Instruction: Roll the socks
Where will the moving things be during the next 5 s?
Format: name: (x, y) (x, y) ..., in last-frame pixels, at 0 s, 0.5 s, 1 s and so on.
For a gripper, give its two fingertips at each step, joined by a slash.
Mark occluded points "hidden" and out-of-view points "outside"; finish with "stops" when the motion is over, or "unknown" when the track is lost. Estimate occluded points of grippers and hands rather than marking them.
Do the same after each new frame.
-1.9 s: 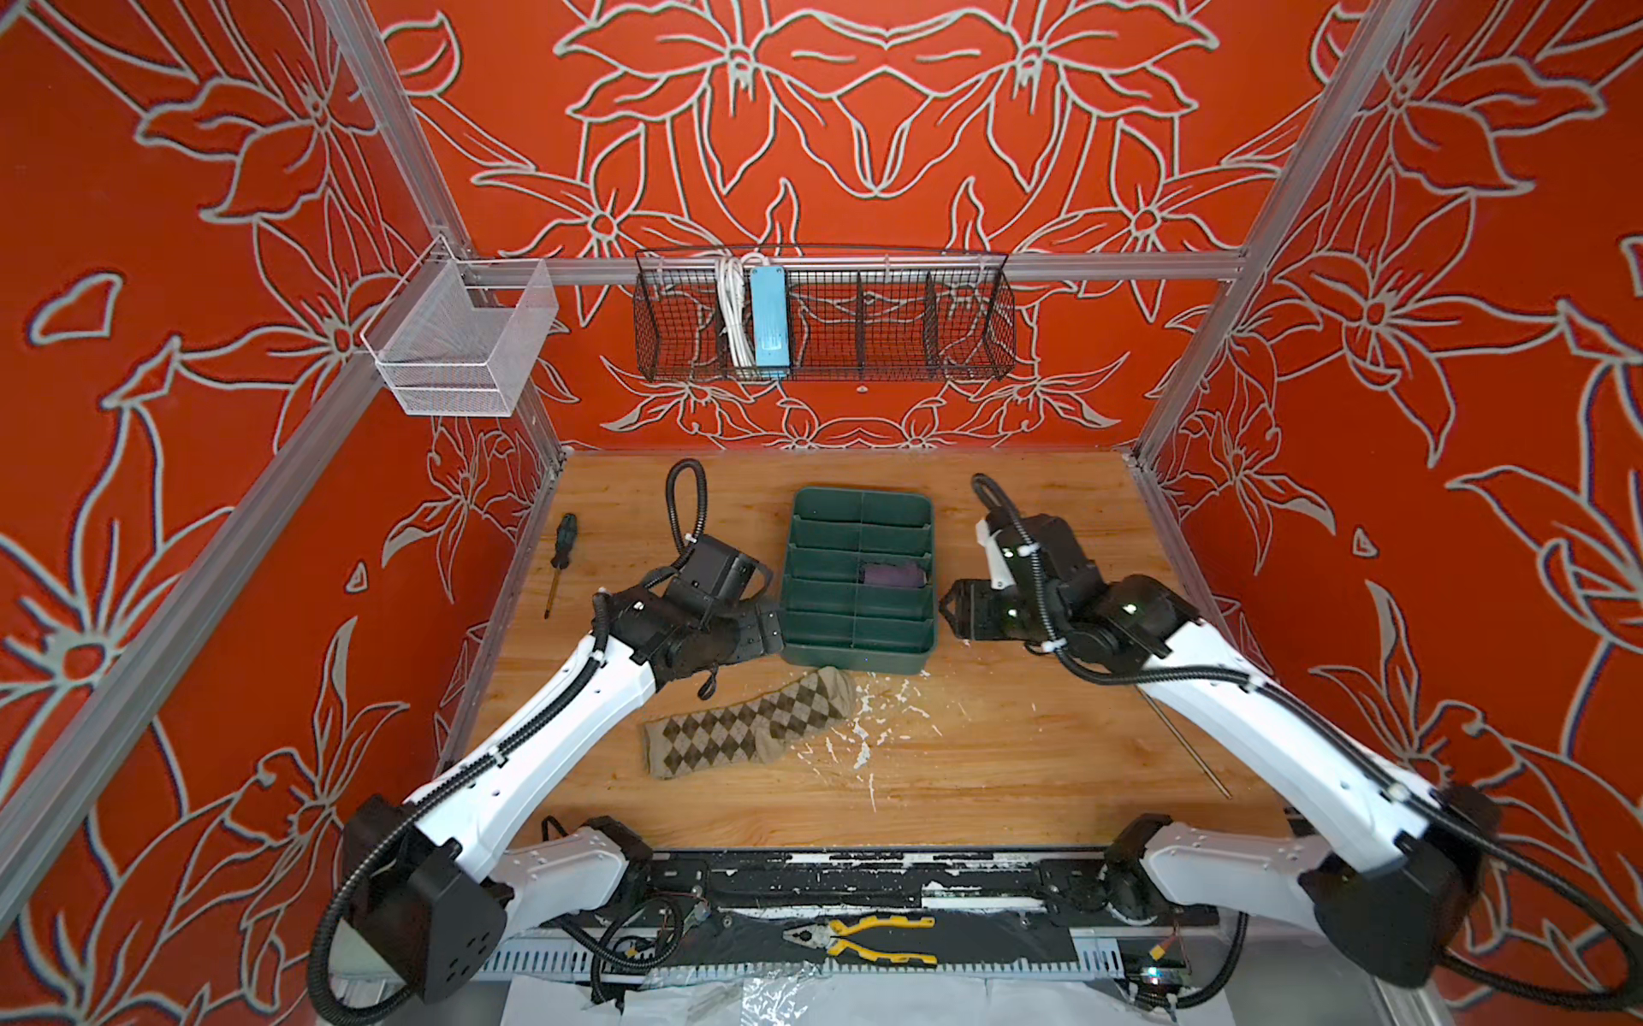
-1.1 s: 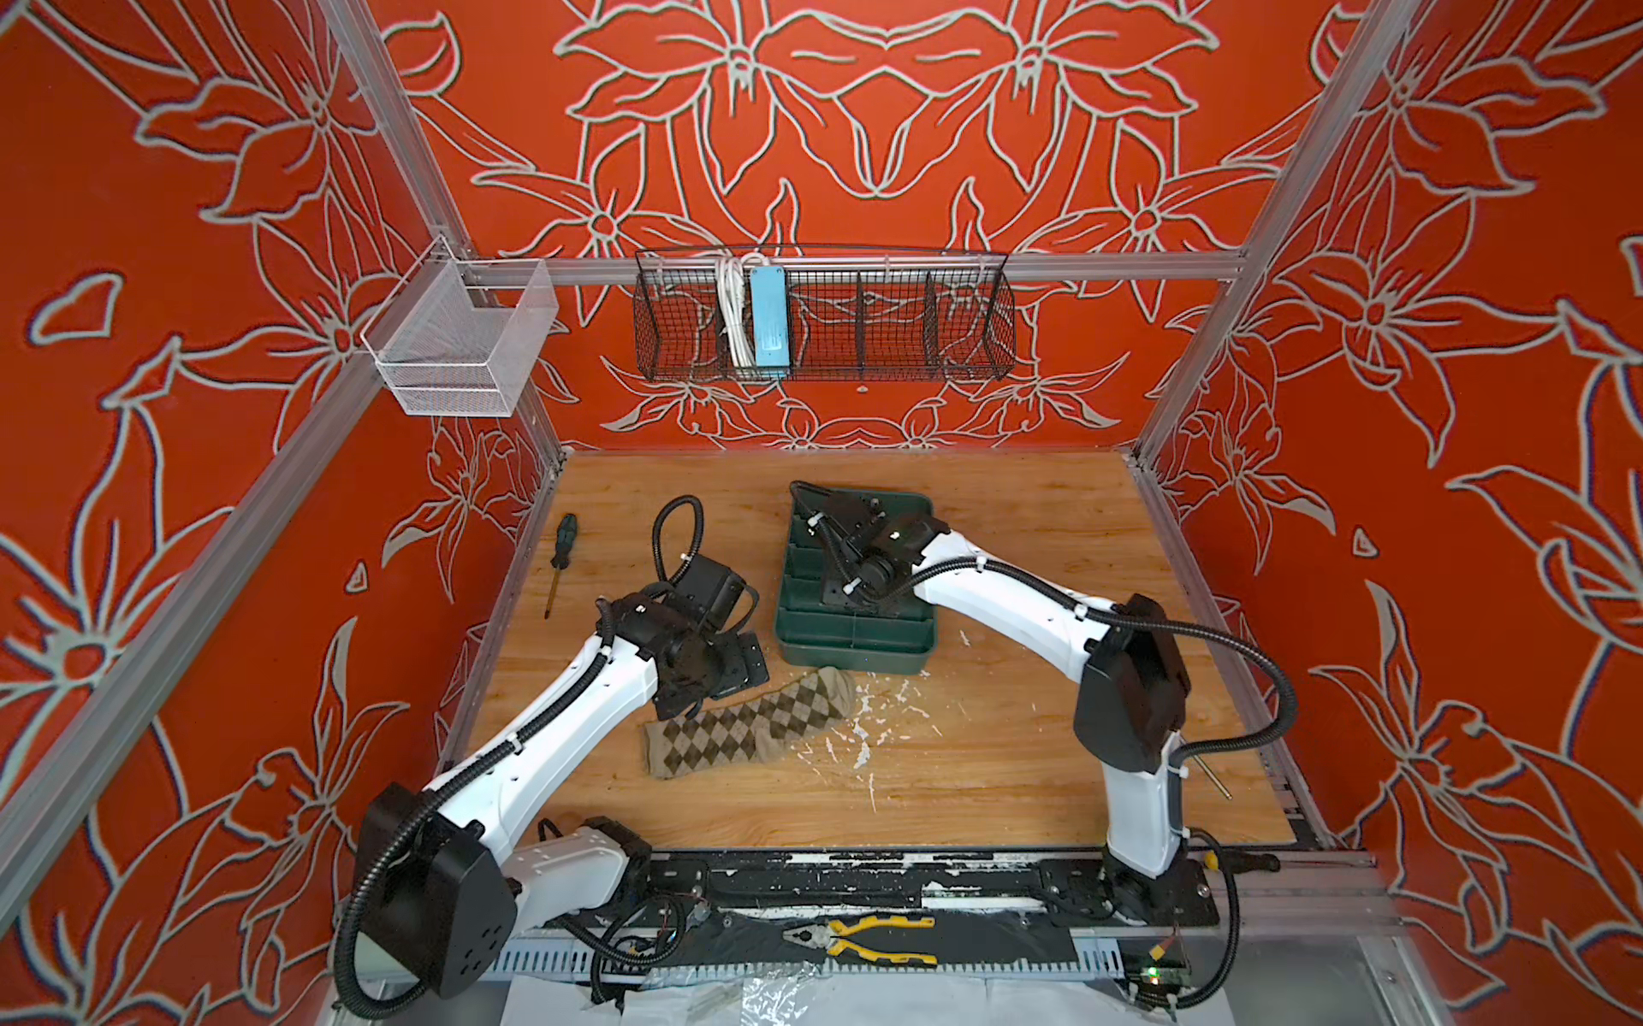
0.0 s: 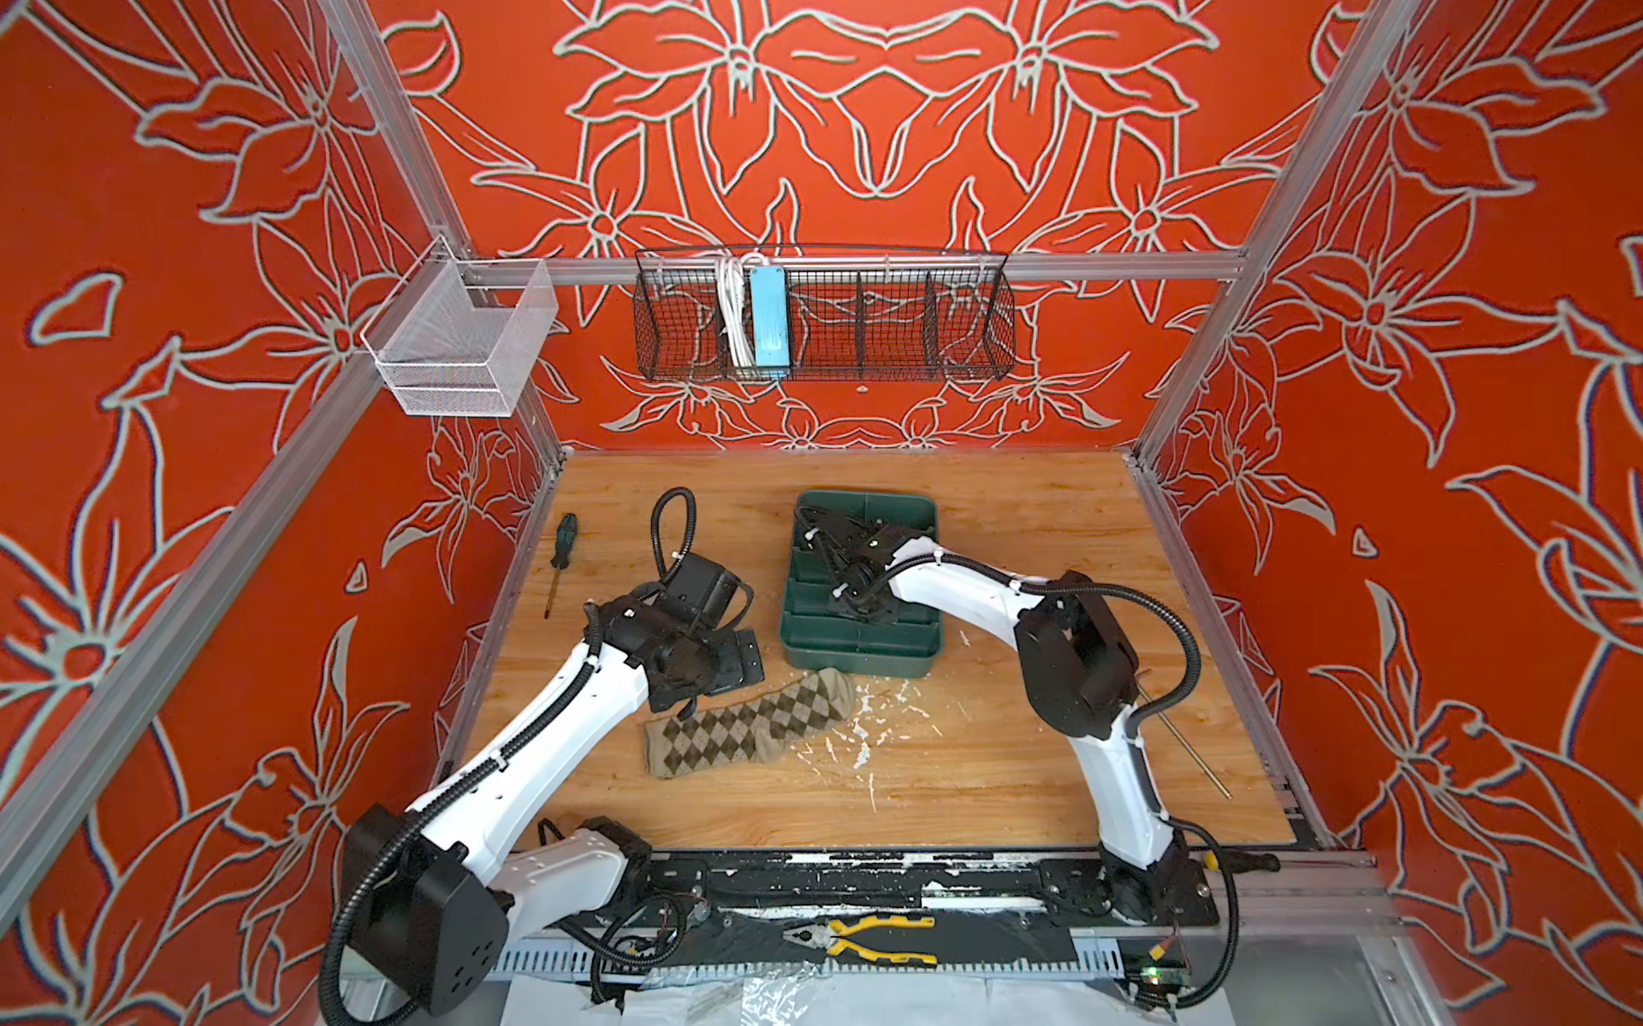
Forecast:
brown argyle sock: (747, 726) (747, 726) (747, 726) (747, 726) (747, 726) (747, 726) (758, 719) (786, 702) (805, 685) stops
green divided tray: (863, 582) (959, 592) (1008, 606) (1016, 617) (1017, 618) stops
left gripper: (752, 644)/(760, 680) (757, 637)/(762, 673) (773, 618)/(779, 654) (785, 580)/(792, 613) (737, 623)/(744, 653) (704, 658)/(713, 685) (699, 659)/(709, 684) (700, 645)/(711, 671) (695, 621)/(711, 656) (684, 619)/(693, 659) (693, 621)/(708, 660)
right gripper: (842, 600)/(868, 610) (934, 607)/(959, 615) (989, 623)/(1015, 631) (1000, 633)/(1026, 641) (911, 630)/(923, 661) (835, 666)/(850, 693) (837, 671)/(853, 694) (857, 647)/(873, 667) (863, 624)/(880, 642) (807, 638)/(828, 669) (811, 629)/(819, 659)

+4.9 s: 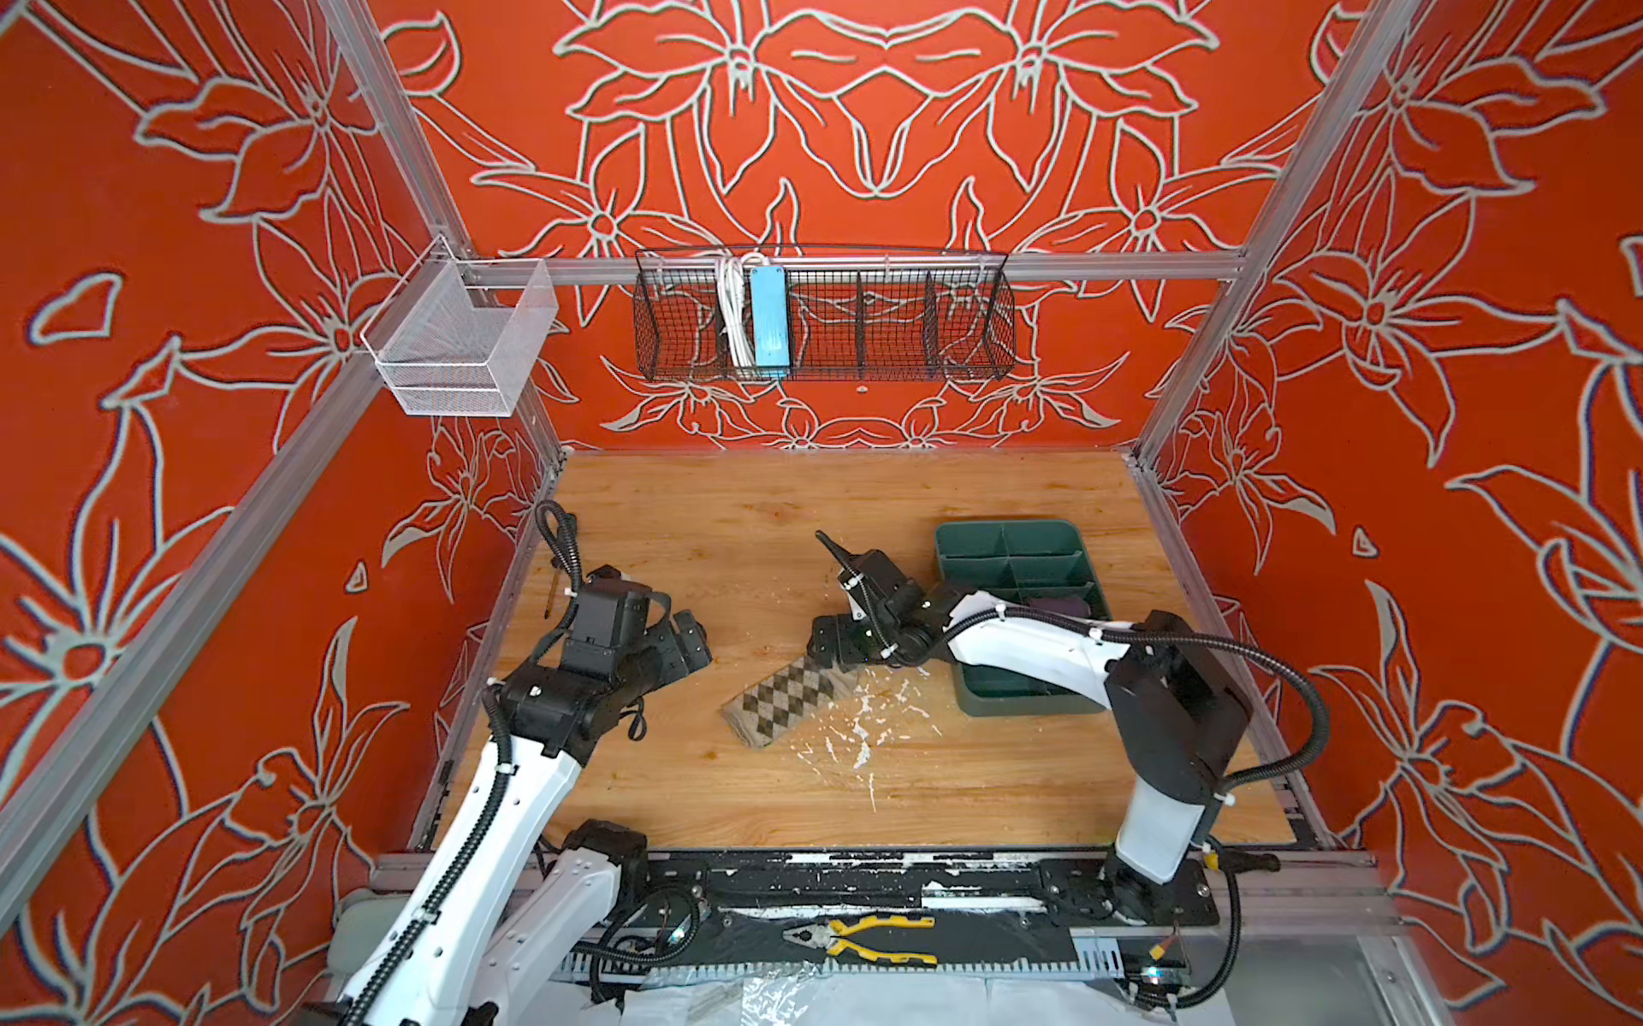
brown argyle sock: (809, 680) (796, 675) (780, 659) (780, 659) (786, 659) (794, 661) (801, 671) stops
left gripper: (693, 621)/(709, 659) (691, 623)/(706, 664) (696, 628)/(706, 672) (693, 628)/(701, 675) (683, 628)/(691, 675) (689, 622)/(697, 670) (720, 611)/(711, 666) (763, 667)/(716, 731) (799, 758)/(786, 786) (818, 752)/(808, 776) (826, 740)/(811, 765)
right gripper: (814, 634)/(821, 664) (796, 598)/(806, 623) (783, 613)/(804, 634) (798, 741)/(829, 762) (760, 762)/(775, 785) (794, 764)/(812, 787) (814, 761)/(837, 783) (821, 746)/(845, 764) (831, 737)/(852, 752) stops

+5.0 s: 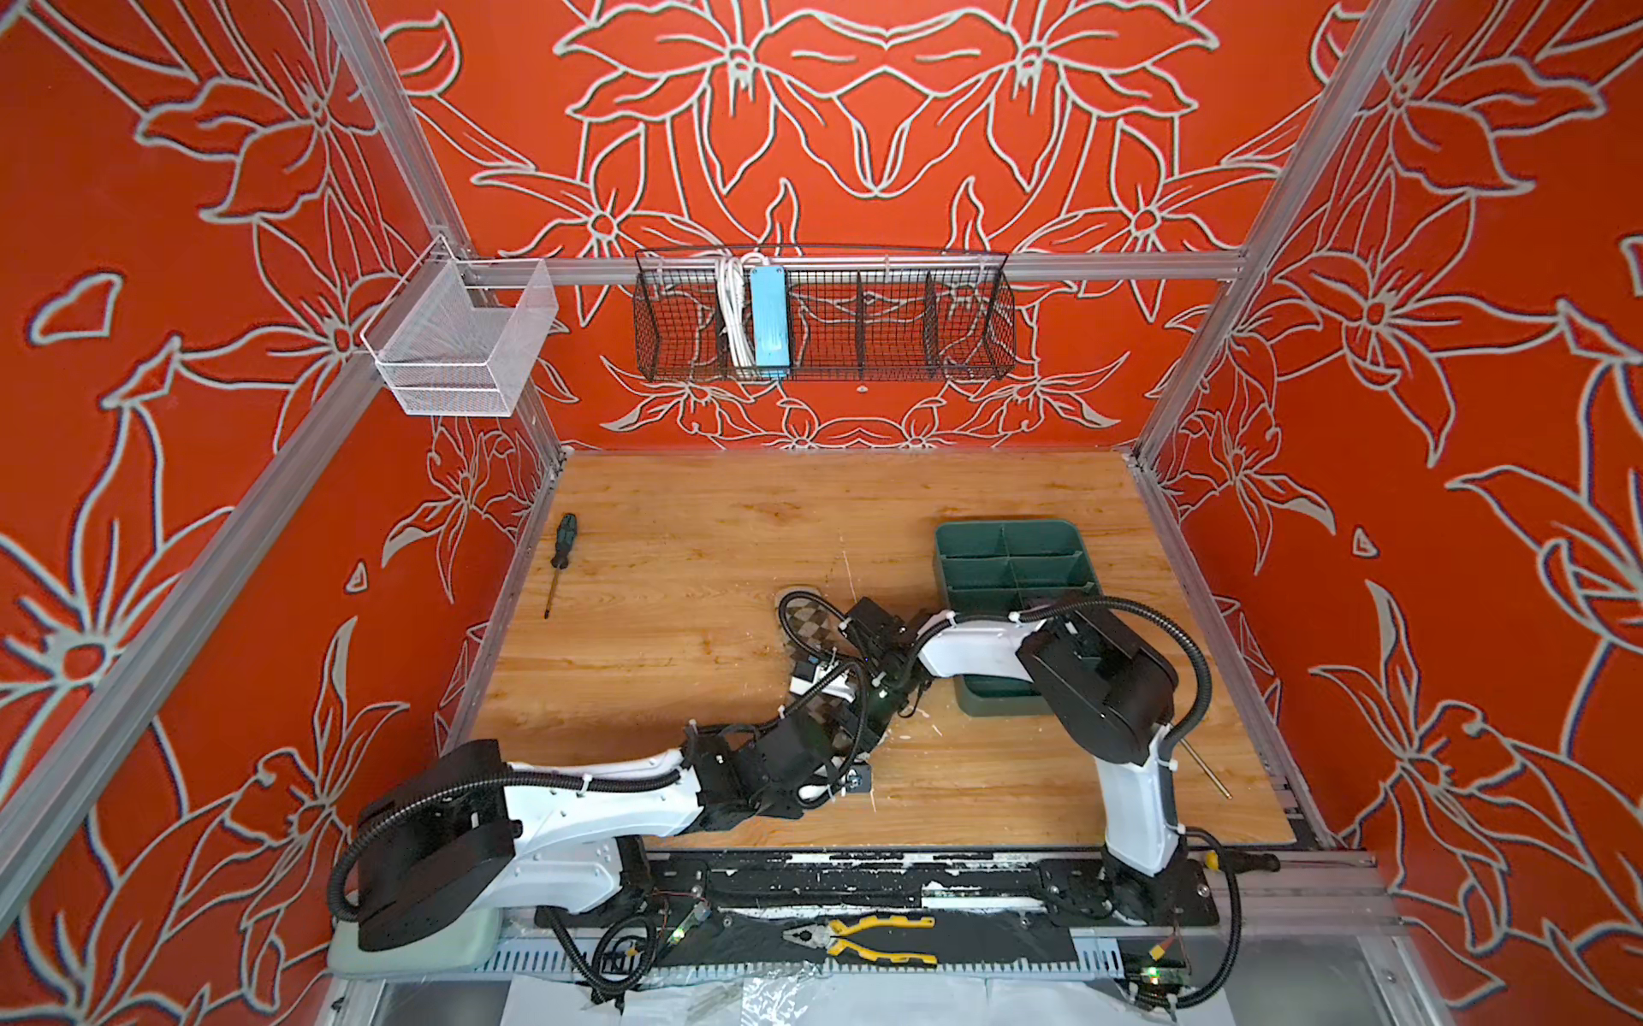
left gripper: (827, 739)/(811, 764) (811, 749)/(786, 775) (806, 757)/(778, 772) (806, 744)/(778, 757) (811, 739)/(783, 752) (811, 738)/(783, 751) (810, 734)/(782, 748) (788, 697)/(768, 722) (739, 627)/(748, 687) (810, 744)/(799, 773) (833, 742)/(820, 768)
right gripper: (834, 734)/(855, 749) (847, 731)/(870, 746) (929, 616)/(955, 657) (880, 721)/(906, 749) (839, 762)/(864, 762) (832, 742)/(855, 736) (832, 743)/(855, 733) (833, 737)/(857, 728) (828, 738)/(855, 745) (835, 724)/(861, 731) (838, 715)/(863, 723)

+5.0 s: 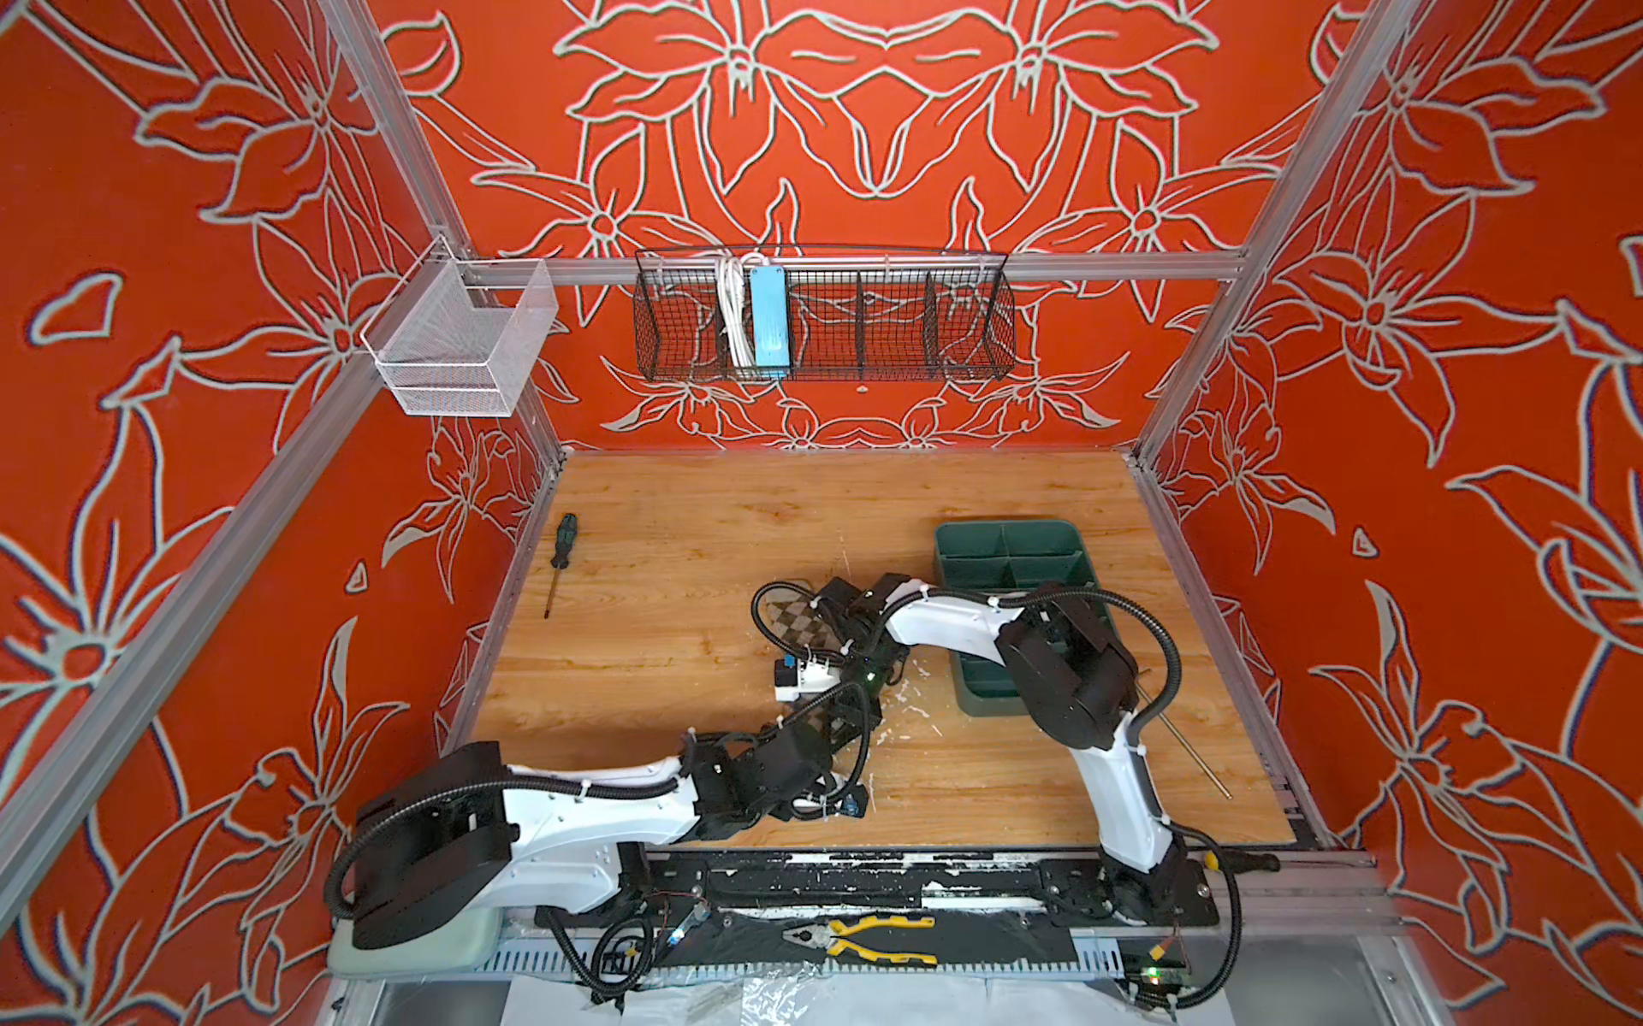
left gripper: (832, 744)/(819, 769) (850, 721)/(834, 746) (806, 745)/(777, 758) (804, 732)/(773, 742) (812, 725)/(783, 735) (814, 721)/(786, 732) (806, 713)/(780, 726) (757, 621)/(744, 680) (768, 693)/(765, 744) (832, 722)/(821, 752) (856, 724)/(843, 750)
right gripper: (837, 716)/(863, 723) (847, 703)/(873, 713) (881, 640)/(916, 672) (866, 689)/(900, 717) (840, 728)/(865, 729) (826, 722)/(851, 713) (824, 708)/(847, 695) (842, 734)/(868, 749) (834, 721)/(863, 723) (839, 712)/(865, 717) (848, 706)/(874, 713)

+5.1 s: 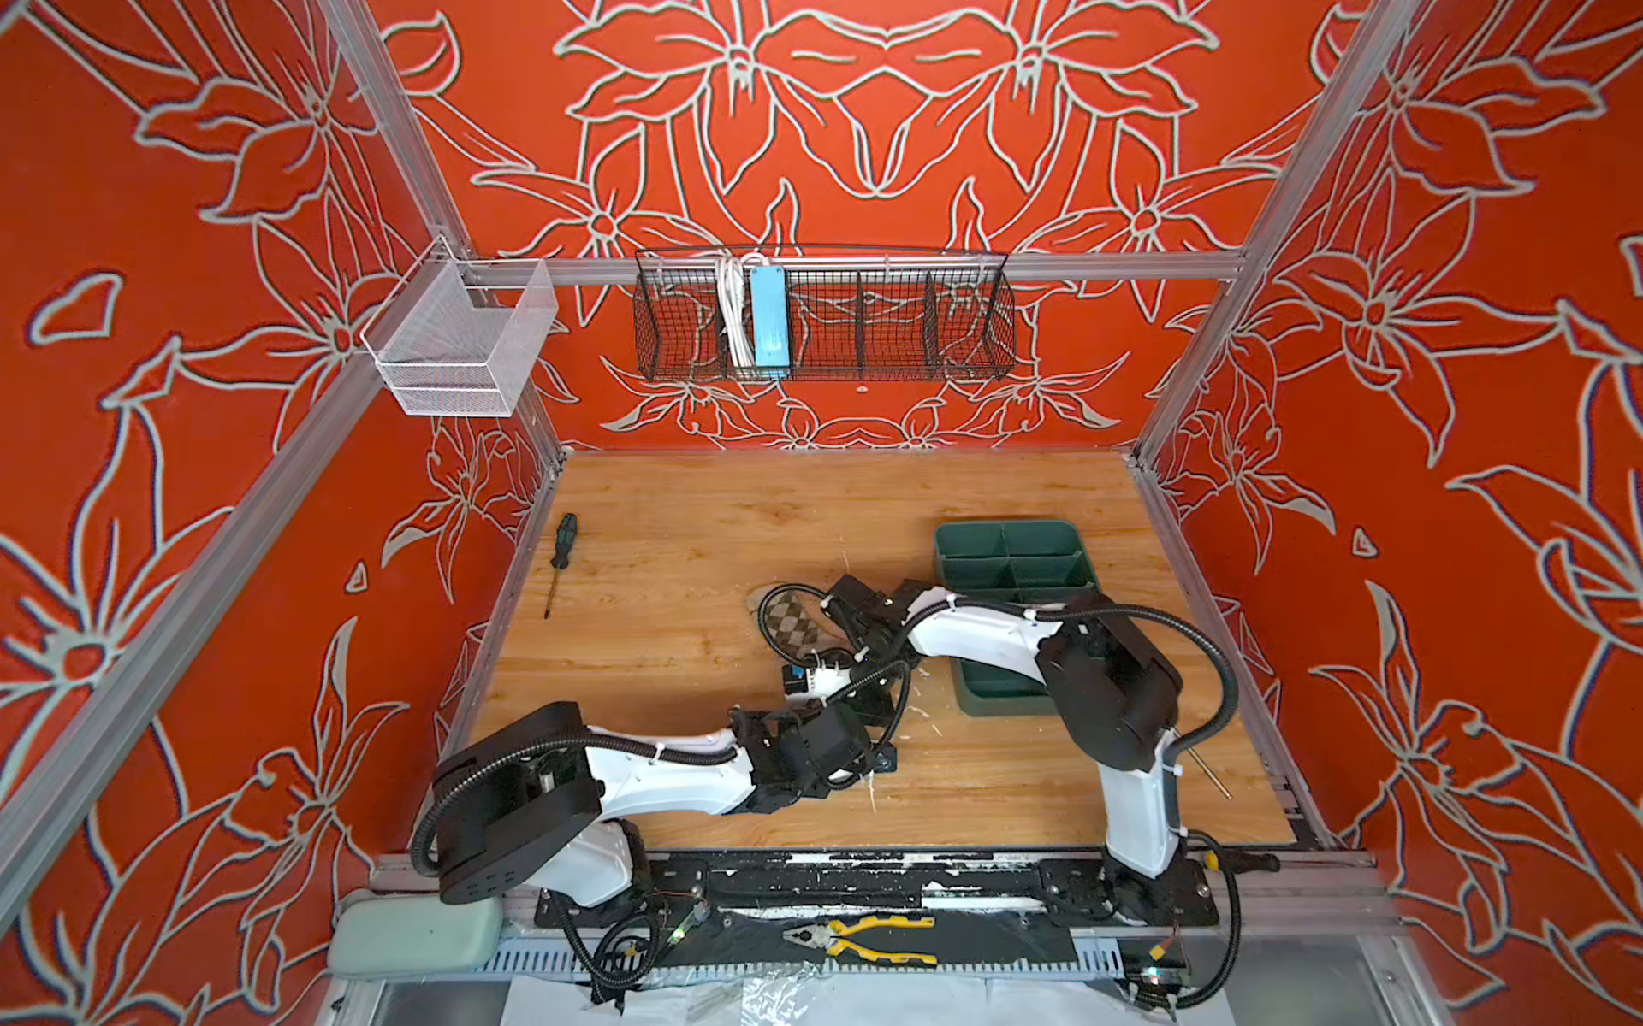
left gripper: (857, 723)/(845, 749) (819, 754)/(786, 769) (813, 739)/(783, 750) (816, 726)/(788, 736) (814, 720)/(786, 731) (791, 681)/(766, 704) (755, 645)/(752, 702) (808, 717)/(800, 760) (858, 750)/(839, 765) (866, 737)/(840, 739) (855, 731)/(828, 738)
right gripper: (850, 705)/(875, 713) (893, 616)/(932, 646) (897, 652)/(931, 674) (854, 734)/(880, 728) (833, 718)/(856, 708) (830, 711)/(853, 703) (850, 737)/(875, 740) (846, 720)/(871, 715) (849, 714)/(875, 709) (869, 689)/(895, 688) (911, 634)/(940, 652)

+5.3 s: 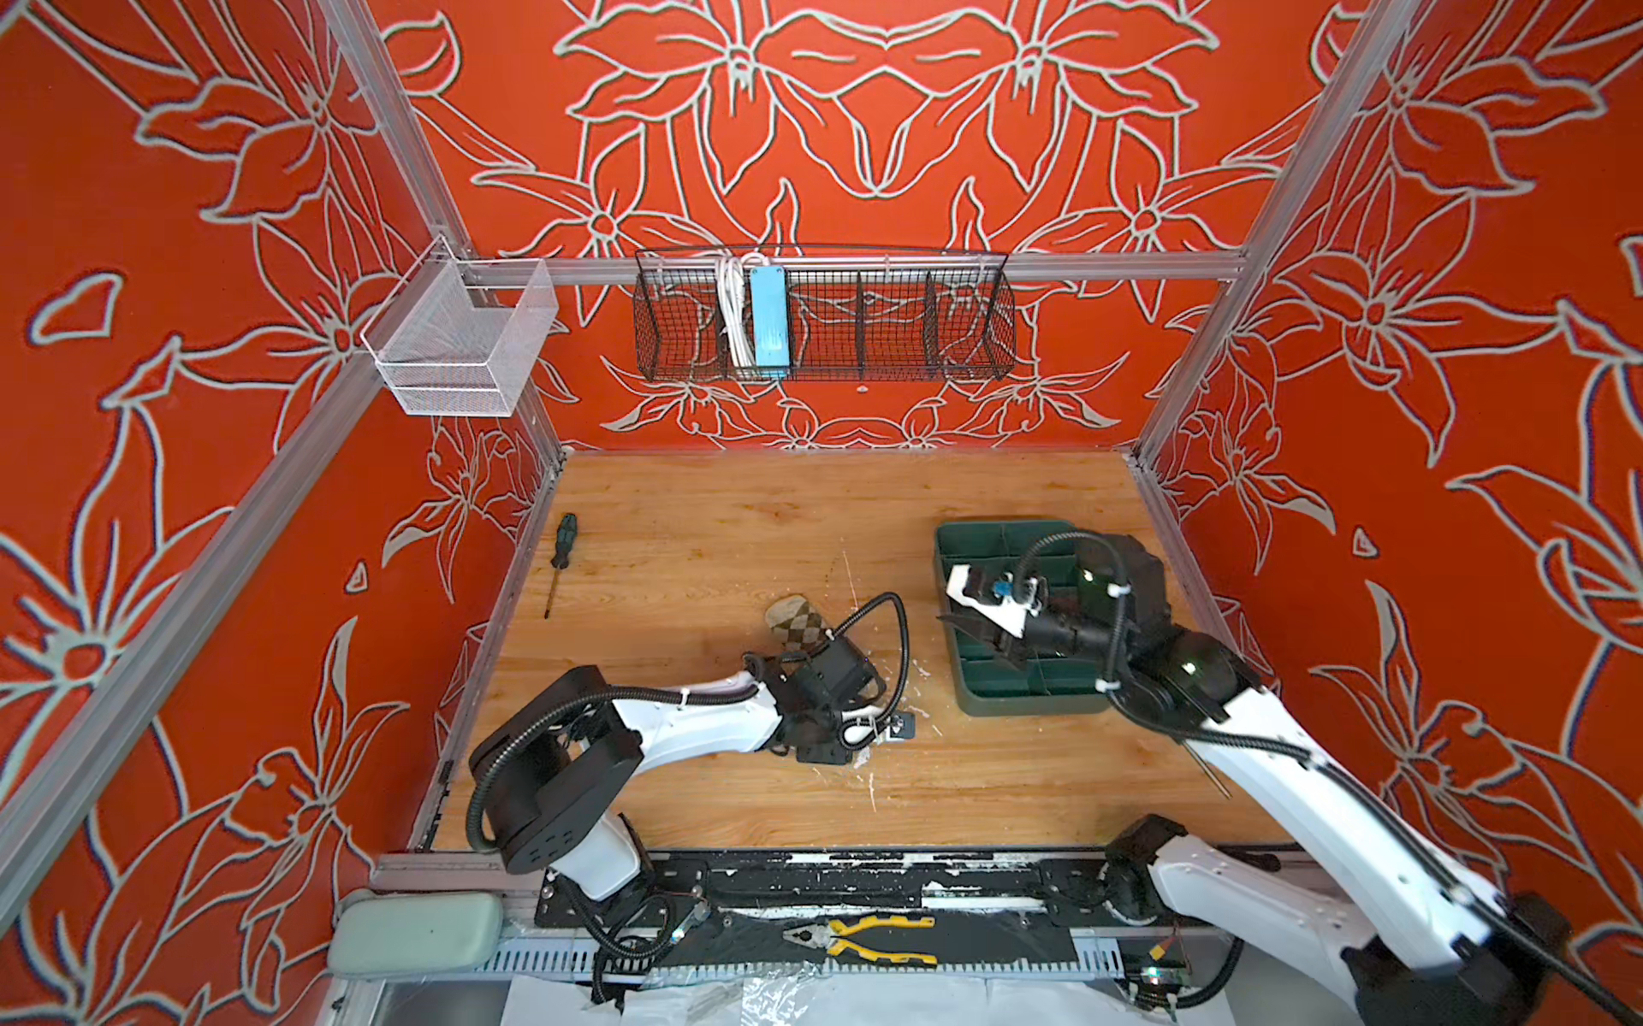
left gripper: (845, 741)/(814, 752) (837, 721)/(806, 730) (832, 708)/(801, 716) (829, 703)/(799, 713) (810, 688)/(782, 703) (771, 662)/(756, 707) (774, 676)/(765, 736) (847, 731)/(834, 759) (883, 705)/(866, 723) (881, 708)/(860, 723) (859, 729)/(832, 747)
right gripper: (942, 616)/(976, 649) (891, 685)/(920, 694) (842, 722)/(868, 715) (839, 702)/(863, 692) (832, 683)/(855, 671) (850, 708)/(874, 699) (865, 724)/(890, 716) (878, 700)/(904, 695) (883, 688)/(908, 685) (888, 680)/(914, 680) (931, 618)/(963, 646)

